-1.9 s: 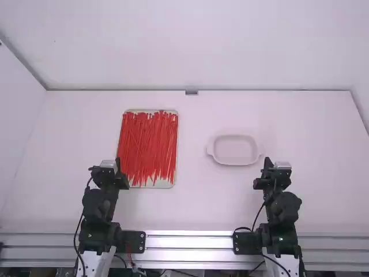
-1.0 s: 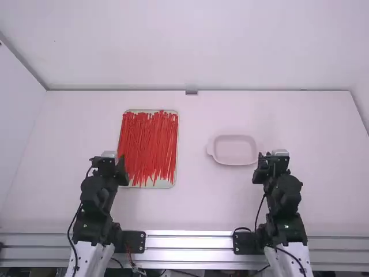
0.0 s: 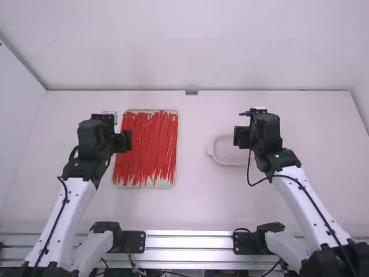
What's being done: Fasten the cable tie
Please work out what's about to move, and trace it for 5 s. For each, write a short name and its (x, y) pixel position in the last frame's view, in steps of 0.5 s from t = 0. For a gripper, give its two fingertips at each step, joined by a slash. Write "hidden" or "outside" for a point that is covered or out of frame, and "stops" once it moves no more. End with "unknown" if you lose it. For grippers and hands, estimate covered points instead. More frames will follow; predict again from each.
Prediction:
robot's left gripper: (111, 132)/(131, 132) (111, 116)/(135, 114) (116, 113)/(139, 111) (118, 110)/(141, 108) (124, 108)/(145, 108) (129, 113)/(148, 114) (132, 111)/(148, 112) (135, 110)/(145, 110) (135, 114)/(145, 115) (137, 113)/(143, 114) (138, 119)/(143, 119)
robot's right gripper: (236, 128)/(257, 127) (229, 123)/(254, 121) (224, 122)/(249, 120) (223, 121)/(248, 119) (219, 123)/(243, 119) stops

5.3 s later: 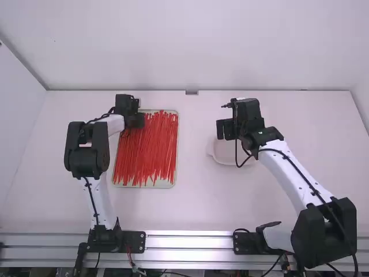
red cable tie: (132, 145) (132, 141) (133, 135) (137, 118) (138, 123) (147, 125) (155, 124) (167, 122) (174, 122) (176, 122) (178, 122)
robot's left gripper: (139, 120)/(142, 120) (139, 116)/(140, 116) (141, 93)/(142, 93) (138, 76)/(139, 76) (131, 88)/(132, 88) (138, 93)/(139, 93) (156, 91)/(157, 91) (160, 85)/(160, 85) (171, 86)/(172, 86) stops
robot's right gripper: (219, 125)/(243, 121) (219, 125)/(243, 122) (219, 126)/(243, 122) (217, 126)/(241, 122) (208, 125)/(231, 119) (190, 122)/(213, 112) (178, 124)/(197, 110) (175, 124)/(188, 108) (172, 126)/(179, 115) (173, 124)/(178, 116) (176, 121)/(176, 121)

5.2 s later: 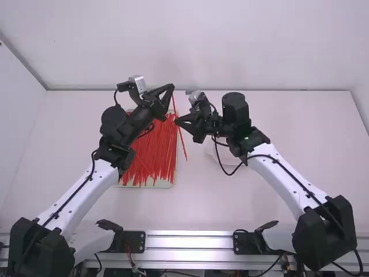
red cable tie: (178, 122) (196, 119) (202, 116) (198, 115) (193, 111) (191, 112) (192, 111) (192, 110) (193, 108) (192, 106) (192, 100)
robot's left gripper: (172, 85)/(173, 85) (159, 80)/(170, 84) (167, 76)/(179, 97) (178, 73)/(184, 99) (191, 80)/(190, 102) (194, 87)/(193, 98) (194, 87)/(194, 93) (194, 86)/(194, 92) (193, 86)/(193, 88) (193, 85)/(193, 85) (192, 76)/(192, 76)
robot's right gripper: (176, 121)/(176, 121) (194, 115)/(194, 115) (201, 113)/(201, 113) (196, 113)/(196, 113) (191, 111)/(191, 111) (190, 111)/(190, 111) (191, 109)/(191, 109) (191, 109)/(191, 109) (191, 107)/(191, 107) (191, 106)/(191, 106) (188, 119)/(193, 94)

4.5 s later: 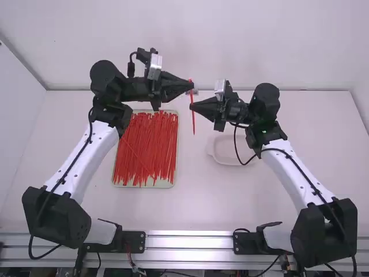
red cable tie: (192, 106) (192, 100) (186, 104) (179, 107) (177, 113) (181, 120) (183, 124) stops
robot's left gripper: (193, 85)/(193, 85) (192, 76)/(192, 76) (182, 72)/(182, 72) (175, 73)/(175, 73) (174, 79)/(174, 79) (179, 86)/(179, 86) (179, 88)/(179, 88) (179, 89)/(179, 89) (179, 90)/(179, 90) stops
robot's right gripper: (191, 106)/(191, 106) (188, 119)/(193, 94) (197, 118)/(204, 93) (198, 127)/(205, 99) (196, 130)/(199, 100) (193, 133)/(191, 107) (192, 139)/(189, 116) (190, 146)/(189, 129) (187, 147)/(186, 137) (186, 146)/(185, 139) (186, 147)/(185, 141)

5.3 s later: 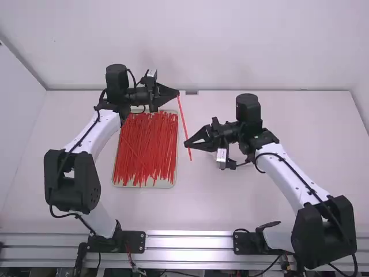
red cable tie: (184, 125) (184, 123) (183, 121) (183, 120) (182, 117) (182, 110) (182, 107) (182, 108) (182, 111) (183, 114) (185, 113)
robot's left gripper: (179, 92)/(179, 92) (178, 92)/(178, 92) (178, 93)/(178, 93) (180, 95)/(180, 95) (180, 96)/(180, 96) (180, 95)/(180, 95) (180, 88)/(180, 88) (180, 90)/(180, 90) (180, 95)/(180, 95) (188, 98)/(188, 98) (189, 97)/(189, 97)
robot's right gripper: (185, 145)/(185, 145) (185, 141)/(185, 141) (185, 141)/(185, 141) (184, 140)/(184, 140) (184, 139)/(184, 139) (183, 114)/(183, 114) (184, 113)/(184, 113) (185, 116)/(185, 116) (179, 123)/(179, 123) (178, 121)/(178, 121) (182, 118)/(182, 118)

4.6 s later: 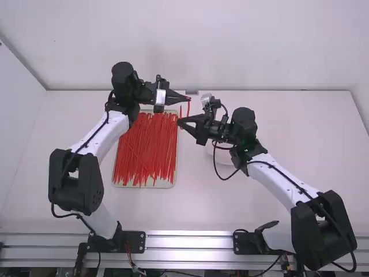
robot's left gripper: (190, 99)/(190, 99) (189, 97)/(189, 97) (189, 98)/(189, 98) (189, 98)/(189, 98) (189, 98)/(189, 98) (189, 98)/(189, 98) (188, 100)/(188, 100) (190, 102)/(190, 102) (192, 104)/(192, 104) (192, 106)/(192, 106) (194, 108)/(194, 108)
robot's right gripper: (178, 121)/(178, 121) (182, 117)/(182, 117) (182, 116)/(182, 116) (182, 115)/(182, 115) (182, 114)/(182, 114) (183, 113)/(183, 113) (183, 111)/(183, 111) (184, 111)/(184, 111) (186, 109)/(186, 109) stops

